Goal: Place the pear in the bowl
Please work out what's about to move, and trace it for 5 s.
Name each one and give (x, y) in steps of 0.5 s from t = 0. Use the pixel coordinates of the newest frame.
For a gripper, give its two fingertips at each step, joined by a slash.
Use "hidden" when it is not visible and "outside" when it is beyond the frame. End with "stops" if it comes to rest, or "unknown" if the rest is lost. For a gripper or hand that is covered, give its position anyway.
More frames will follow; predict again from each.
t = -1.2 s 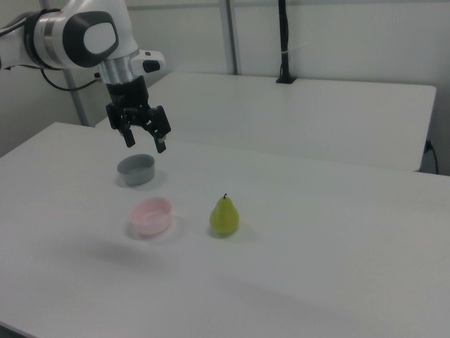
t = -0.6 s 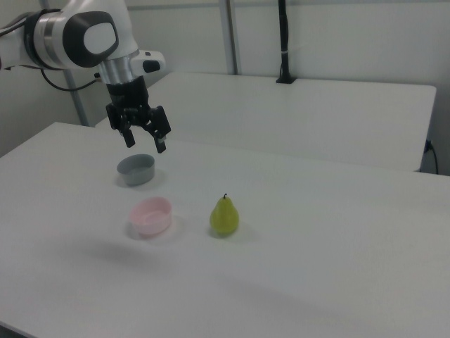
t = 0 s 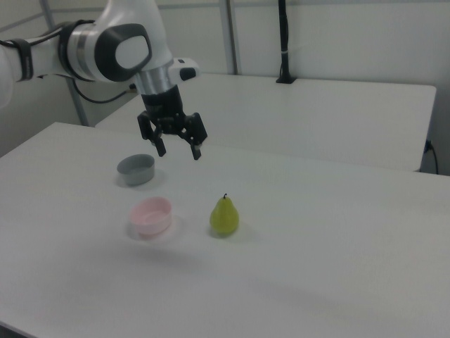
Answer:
green pear: (224, 217) (224, 217) (224, 217) (224, 217) (219, 197) (213, 175) (168, 167) (155, 180) (151, 197) (150, 210) (151, 213)
gripper: (196, 157)/(164, 154) (221, 180)/(190, 177) (233, 202)/(203, 198) (238, 214)/(211, 211) (237, 212)/(216, 210) (233, 177)/(212, 176) (177, 164)/(156, 162) (157, 187)/(136, 186) (162, 199)/(142, 198) (160, 204)/(140, 203) (165, 196)/(136, 194)

